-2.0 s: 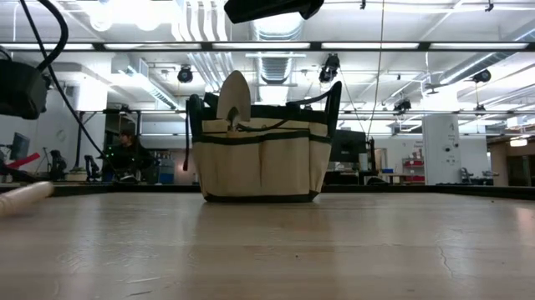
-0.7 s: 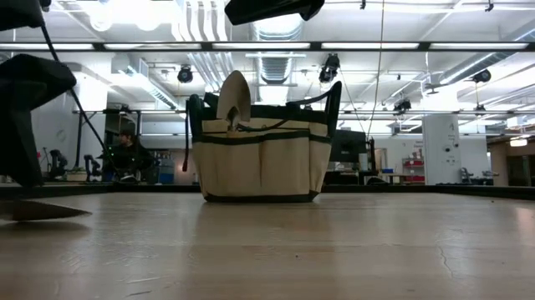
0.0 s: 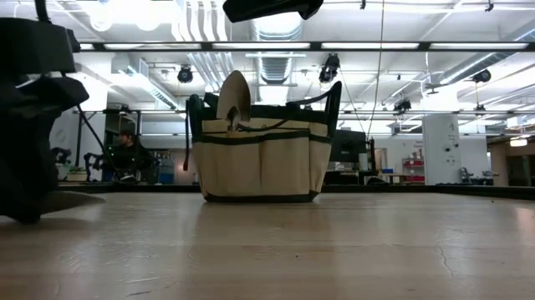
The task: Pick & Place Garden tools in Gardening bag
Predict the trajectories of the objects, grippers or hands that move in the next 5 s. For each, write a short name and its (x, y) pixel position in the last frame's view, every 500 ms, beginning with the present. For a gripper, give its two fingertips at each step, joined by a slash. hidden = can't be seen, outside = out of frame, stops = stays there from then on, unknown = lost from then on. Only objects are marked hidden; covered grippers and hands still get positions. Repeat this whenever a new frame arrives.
wide trowel with wooden handle: (29, 203) (55, 164) (102, 48) (102, 14) (95, 8) (77, 12) (79, 13) (92, 18) (160, 72) (308, 201) (357, 212)
robot's left gripper: (70, 193)/(52, 206) (89, 160)/(88, 161) (146, 12)/(145, 12) outside outside outside outside outside outside outside outside
robot's right gripper: (227, 14)/(229, 18) (226, 9)/(228, 14) outside outside outside outside outside outside outside (274, 1)/(274, 2) (280, 14)/(280, 15)

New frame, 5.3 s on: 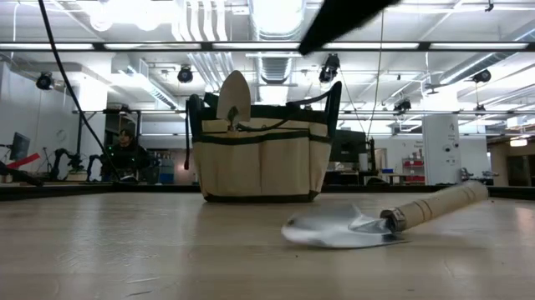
wide trowel with wooden handle: (386, 218) (381, 216) (384, 216) (379, 213) (382, 208) (339, 130) (364, 26) hidden hidden hidden hidden
robot's right gripper: (299, 51)/(299, 51) (330, 119)/(322, 122) (367, 239)/(335, 211) (341, 243)/(323, 209) (330, 233)/(322, 214) (291, 145)/(291, 145) outside outside outside outside outside

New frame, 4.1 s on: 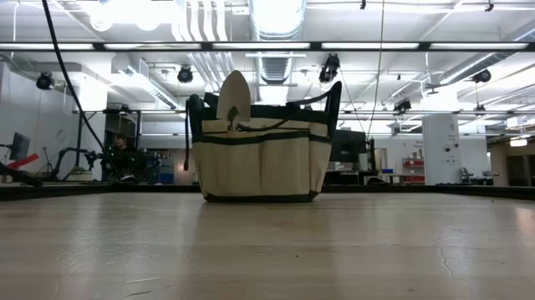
wide trowel with wooden handle: hidden hidden hidden (286, 11) (285, 15) (289, 16) (298, 29) (288, 50) (296, 66) (294, 68) (294, 79)
robot's right gripper: outside outside outside outside outside outside outside outside (292, 17)/(292, 17) (284, 7)/(284, 7) (291, 37)/(291, 37)

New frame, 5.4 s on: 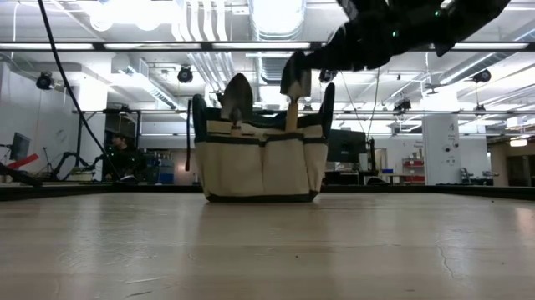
wide trowel with wooden handle: (293, 104) (298, 117) (292, 128) (288, 129) stops
pointed metal trowel: (236, 126) (248, 127) stops
robot's left gripper: outside outside outside outside outside outside (156, 31)/(156, 31) (133, 47)/(132, 47) (124, 55)/(123, 55) stops
robot's right gripper: (291, 65)/(291, 65) (296, 83)/(296, 83) (290, 106)/(290, 106) (282, 96)/(283, 98) (296, 48)/(296, 55) (349, 27)/(349, 27) (393, 44)/(393, 44) (408, 59)/(408, 59) (420, 57)/(420, 57) (430, 66)/(430, 66) (430, 66)/(430, 67)

